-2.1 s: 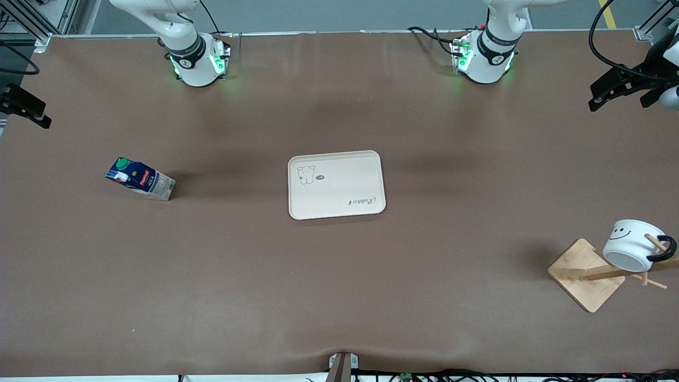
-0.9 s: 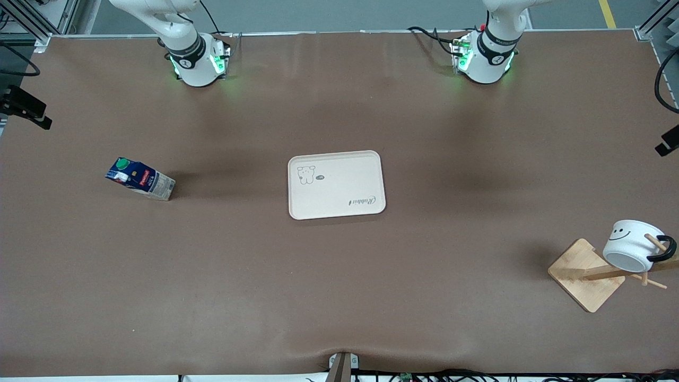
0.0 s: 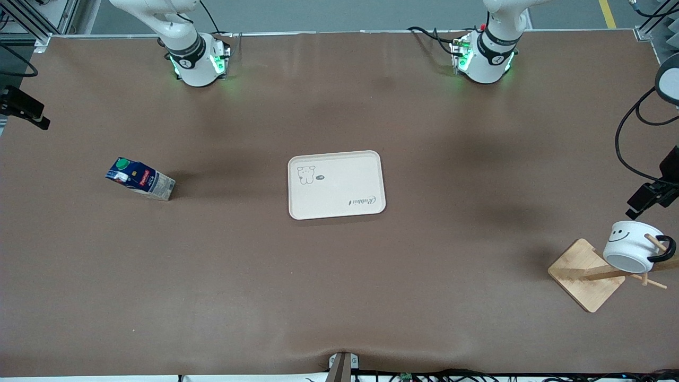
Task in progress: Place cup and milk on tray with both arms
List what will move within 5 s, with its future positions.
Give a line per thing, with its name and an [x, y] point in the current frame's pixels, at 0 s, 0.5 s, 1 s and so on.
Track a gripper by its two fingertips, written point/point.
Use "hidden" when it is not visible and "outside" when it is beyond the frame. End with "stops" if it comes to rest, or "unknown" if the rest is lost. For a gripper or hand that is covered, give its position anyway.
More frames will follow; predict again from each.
white smiley mug: [635, 245] [636, 248] [633, 245] [627, 240] [569, 220] [467, 192] [402, 180] [376, 171] [367, 167] [364, 158] [365, 154]
robot's left gripper: [633, 217]/[661, 206] [622, 237]/[648, 227] [615, 243]/[620, 241] [605, 240]/[607, 239] [550, 216]/[552, 215] [448, 188]/[450, 187] [382, 180]/[384, 179] [359, 176]/[361, 176] [356, 175]/[357, 174] [352, 161]/[354, 160] [351, 159]/[353, 158]
robot's right gripper: outside/[46, 126] outside/[45, 126] [2, 128]/[49, 131] [15, 140]/[60, 142] [20, 148]/[63, 150] [23, 153]/[66, 154] [26, 157]/[66, 161] [55, 163]/[88, 168] [78, 169]/[107, 174] [98, 160]/[122, 168] [102, 161]/[126, 170]

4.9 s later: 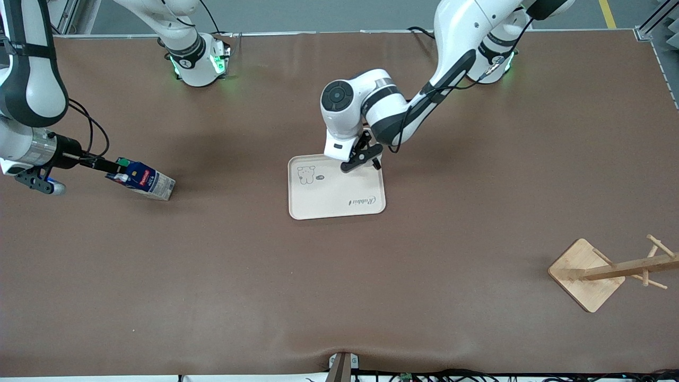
white smiley mug: [363, 150] [372, 168] [368, 169] stops
blue milk carton: [141, 178] [141, 178] [138, 173] [137, 167] [167, 165] [230, 168] [277, 172] [300, 174] stops
robot's left gripper: [351, 155]/[353, 155] [356, 173]/[358, 172] [351, 171]/[352, 170] [348, 168]/[349, 168] [344, 175]/[357, 172] [398, 194]/[430, 187] [481, 190]/[520, 180] [551, 178]/[596, 166] [592, 149]/[640, 142] [595, 129]/[643, 122] [588, 123]/[637, 117]
robot's right gripper: [100, 161]/[123, 170] [113, 161]/[135, 170] [119, 163]/[136, 170] [105, 155]/[124, 160] [140, 153]/[159, 154] [209, 156]/[230, 156] [259, 158]/[280, 159] [284, 155]/[304, 159] [291, 163]/[311, 167] [285, 163]/[314, 169] [276, 158]/[309, 164]

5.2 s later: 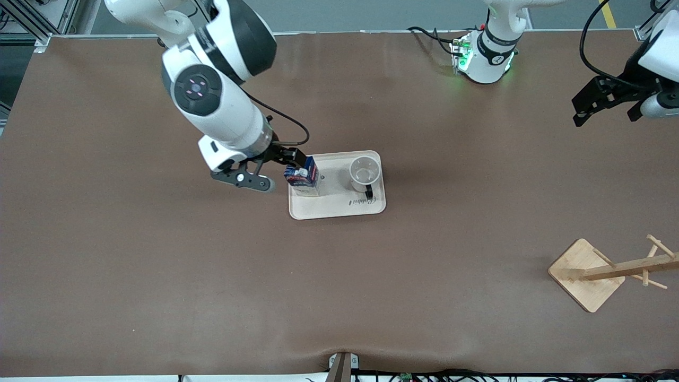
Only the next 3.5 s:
robot's right gripper: [264, 158]/[298, 166] [207, 163]/[243, 173] [116, 159]/[155, 166] [44, 155]/[87, 164] [6, 135]/[50, 140] outside/[44, 134] [2, 127]/[47, 130] outside/[38, 131]

